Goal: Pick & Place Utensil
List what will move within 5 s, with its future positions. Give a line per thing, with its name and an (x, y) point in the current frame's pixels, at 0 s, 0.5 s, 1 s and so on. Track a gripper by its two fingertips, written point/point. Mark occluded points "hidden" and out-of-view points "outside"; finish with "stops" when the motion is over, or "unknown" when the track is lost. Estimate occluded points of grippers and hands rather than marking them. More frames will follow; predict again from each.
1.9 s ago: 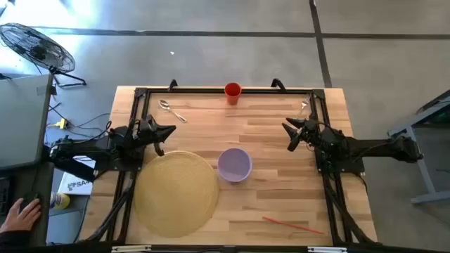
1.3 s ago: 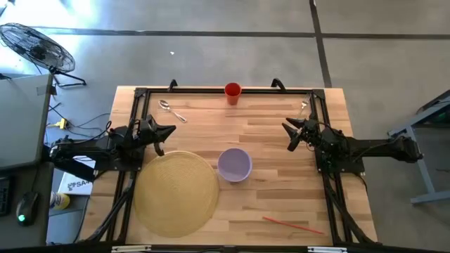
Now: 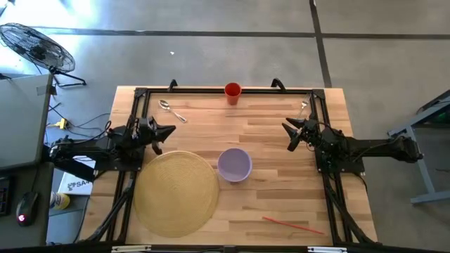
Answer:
purple bowl: (235, 166) (235, 166) (235, 166) (235, 166) (235, 166) (235, 166) (235, 166) (235, 166) (234, 167) (232, 171) (208, 181)
robot's left gripper: (175, 127)/(175, 127) (175, 139)/(174, 139) (186, 155)/(185, 156) (209, 164)/(206, 176) (229, 172)/(225, 186) (234, 173)/(231, 184) (230, 172)/(228, 181) (230, 174)/(227, 182) (230, 179)/(229, 181) (228, 180)/(228, 181) (198, 199)/(197, 200)

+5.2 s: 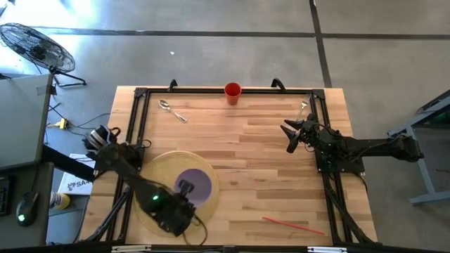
purple bowl: (193, 187) (176, 192) (172, 189) stops
robot's left gripper: (185, 205)/(185, 205) (170, 210)/(170, 210) (172, 207)/(172, 207) (173, 207)/(173, 207) (172, 205)/(172, 206) (173, 204)/(173, 207) (178, 203)/(178, 212) (212, 172)/(215, 180) (221, 143)/(227, 155) (219, 127)/(227, 140) (215, 114)/(222, 127)

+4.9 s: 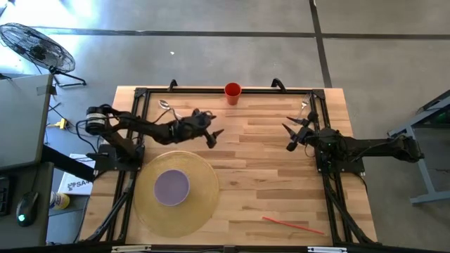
robot's left gripper: (217, 116)/(224, 129) (212, 104)/(217, 116) (215, 93)/(218, 97) (220, 88)/(221, 89) (223, 90)/(224, 90) (229, 94)/(230, 94) (226, 102)/(227, 102) (218, 115)/(219, 116) (216, 122)/(217, 123) (205, 121)/(205, 122) (204, 122)/(205, 122)
robot's right gripper: (283, 123)/(286, 117) (281, 128)/(282, 123) (283, 120)/(285, 116) (282, 121)/(284, 117) (281, 122)/(283, 117) (279, 129)/(280, 123) (268, 127)/(273, 120) (253, 119)/(264, 109) (242, 108)/(253, 98) (233, 105)/(244, 94) (230, 100)/(241, 89)

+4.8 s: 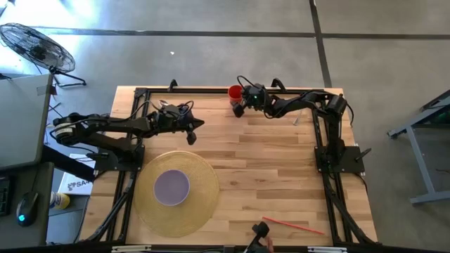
red cup: (236, 96) (234, 96) (226, 105) (211, 135) (205, 147) (201, 153) (198, 159) stops
robot's left gripper: (204, 122)/(205, 122) (205, 122)/(205, 122) (197, 121)/(197, 122) (183, 121)/(183, 122) (177, 122)/(177, 123) stops
robot's right gripper: (231, 101)/(241, 91) (229, 98)/(239, 87) (220, 105)/(228, 92) (205, 146)/(208, 130) (194, 166)/(196, 150) (194, 166)/(196, 149) (193, 167)/(196, 149) (197, 171)/(199, 153) (202, 172)/(204, 154) (226, 178)/(229, 159) (251, 212)/(258, 195)

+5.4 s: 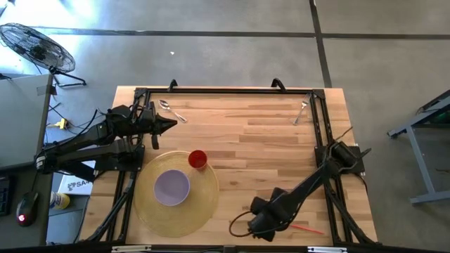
red straw: (293, 226) (293, 226) (293, 226) (293, 226) (290, 224) (288, 223) hidden (199, 156) (193, 156) (186, 155) (181, 156)
robot's right gripper: (268, 223)/(275, 207) (273, 226)/(277, 212) (270, 223)/(273, 213) (269, 221)/(270, 215) (267, 218)/(267, 217) (260, 213)/(260, 213) (216, 174)/(216, 174) (195, 141)/(195, 141) (188, 150)/(188, 150) (193, 147)/(197, 139) (233, 122)/(241, 114)

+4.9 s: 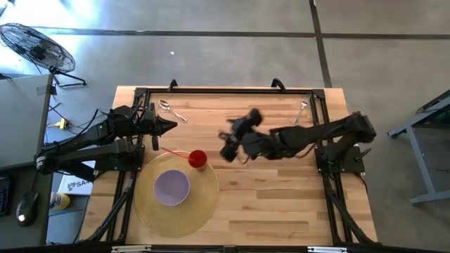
metal fork: (302, 110) (302, 110) (302, 110) (300, 112) (299, 114) (294, 120) (288, 130) (282, 137) (281, 136) (276, 136) (268, 141)
robot's left gripper: (177, 124)/(177, 125) (177, 123)/(177, 124) (172, 118)/(172, 118) (171, 118)/(171, 118) (171, 118)/(171, 118) (171, 118)/(171, 119) (171, 118)/(171, 119) (171, 120)/(171, 120) (165, 119)/(165, 120) (149, 136)/(149, 136) (147, 132)/(147, 133)
robot's right gripper: (220, 129)/(227, 120) (266, 107)/(276, 103) (285, 110)/(295, 110) (294, 117)/(300, 119) (296, 120)/(298, 121) (288, 127)/(288, 127) (277, 149)/(277, 149) (281, 144)/(282, 144) (278, 140)/(282, 140) (278, 141)/(279, 141) (270, 143)/(271, 142)

